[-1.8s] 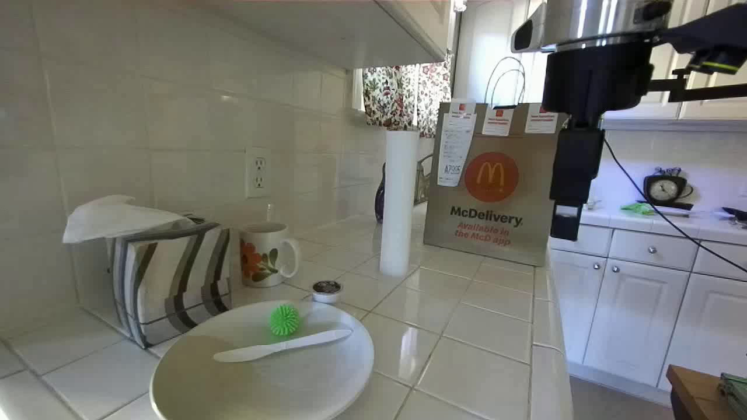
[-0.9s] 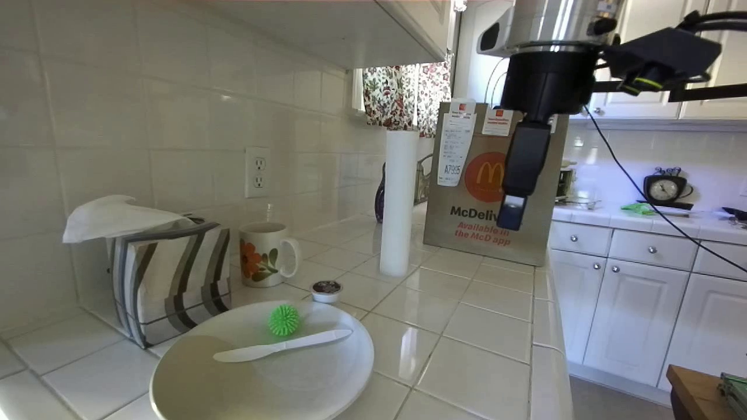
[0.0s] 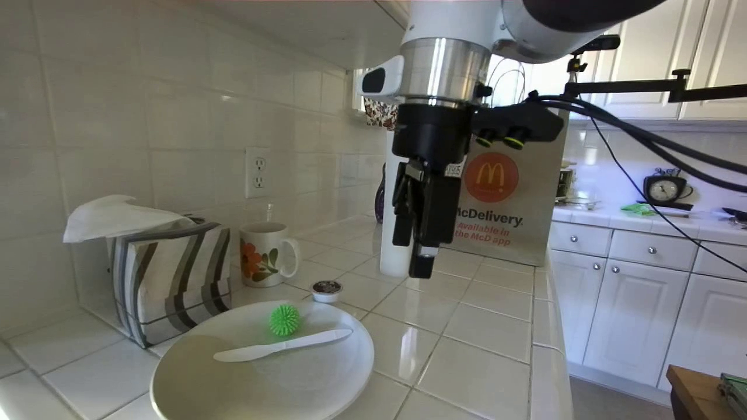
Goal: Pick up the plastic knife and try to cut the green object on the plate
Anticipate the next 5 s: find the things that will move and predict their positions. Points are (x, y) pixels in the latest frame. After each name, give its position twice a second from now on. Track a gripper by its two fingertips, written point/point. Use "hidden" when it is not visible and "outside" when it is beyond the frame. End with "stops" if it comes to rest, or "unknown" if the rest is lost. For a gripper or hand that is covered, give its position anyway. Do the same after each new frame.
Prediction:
gripper: (402, 245)/(418, 274) (363, 266)/(377, 297) (359, 268)/(371, 300) (334, 284)/(346, 319) (320, 293)/(323, 319) (314, 306)/(313, 323) (310, 322)/(309, 340) (311, 331)/(310, 349) (309, 338)/(308, 352) (317, 341)/(318, 355) (320, 344)/(320, 354)

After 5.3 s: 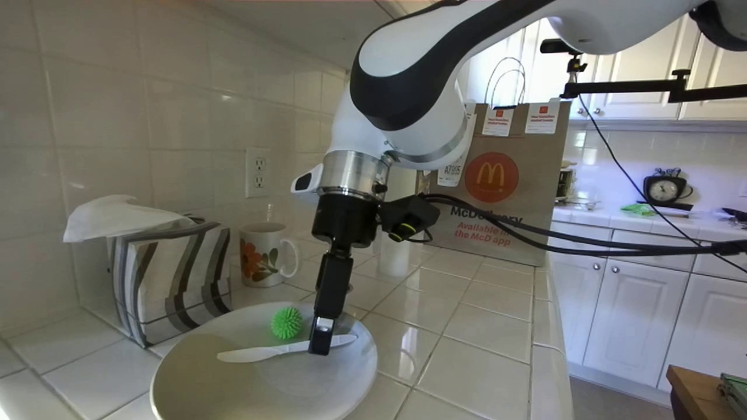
white plastic knife: (286, 349) (287, 352) (289, 342) (294, 311) (299, 279) (307, 276) (317, 283) (327, 290) (319, 296) (307, 302) (299, 306)
green spiky ball: (287, 323) (289, 325) (289, 325) (289, 325) (289, 325) (289, 325) (289, 325) (289, 325) (285, 329) (280, 333) (274, 337)
gripper: (321, 345)/(321, 354) (324, 351)/(324, 356) (327, 356)/(327, 357) (325, 337)/(326, 339) (329, 277)/(330, 279) (349, 253)/(350, 255) (364, 275)/(364, 277) (365, 279)/(366, 281) (363, 289)/(363, 291) (351, 290)/(351, 292) (337, 296)/(337, 298)

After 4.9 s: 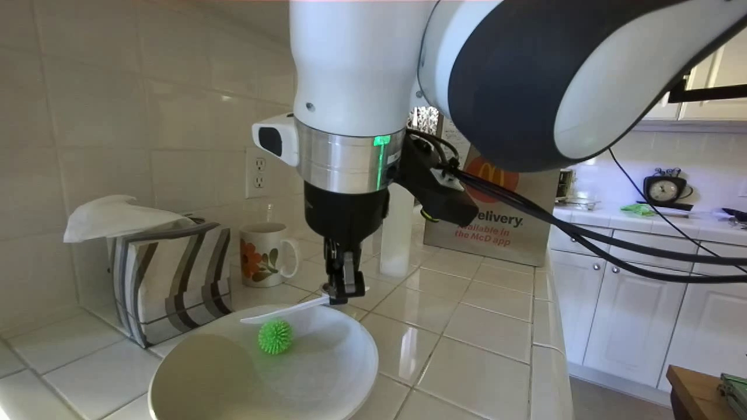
white plastic knife: (298, 307) (311, 298) (329, 301) (333, 306) (319, 309) (293, 311) (287, 312) (298, 324) (335, 341) (348, 343) (345, 324)
green spiky ball: (274, 337) (273, 338) (273, 338) (273, 338) (268, 337) (245, 335) (238, 338) (250, 345) (268, 343) (248, 393) (305, 356)
gripper: (337, 296)/(337, 298) (348, 284)/(349, 287) (368, 289)/(369, 291) (372, 295)/(373, 297) (359, 298)/(360, 301) (323, 307)/(324, 309) (321, 309)/(321, 311) (340, 311)/(340, 314) (377, 331)/(377, 334) (391, 331)/(392, 334) (387, 314)/(388, 317)

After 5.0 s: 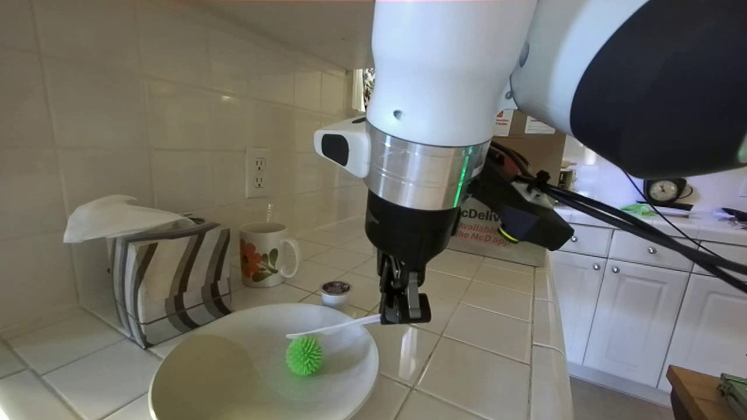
white plastic knife: (345, 324) (321, 300) (305, 309) (319, 319) (304, 327) (310, 333) (315, 337) (321, 340) (323, 348) (325, 342) (326, 342)
green spiky ball: (305, 356) (279, 350) (280, 359) (275, 358) (275, 358) (275, 358) (275, 359) (275, 360) (275, 356) (283, 350) (284, 350)
white plate: (264, 367) (264, 367) (264, 367) (264, 367) (264, 367) (264, 367) (264, 367) (265, 367) (272, 365) (283, 363) (284, 363)
gripper: (387, 314)/(388, 317) (359, 296)/(359, 298) (339, 310)/(338, 312) (349, 328)/(349, 329) (337, 339)/(336, 340) (345, 344)/(344, 345) (352, 347)/(352, 348) (356, 349)/(355, 350) (363, 338)/(360, 348) (373, 286)/(368, 318) (394, 229)/(389, 276)

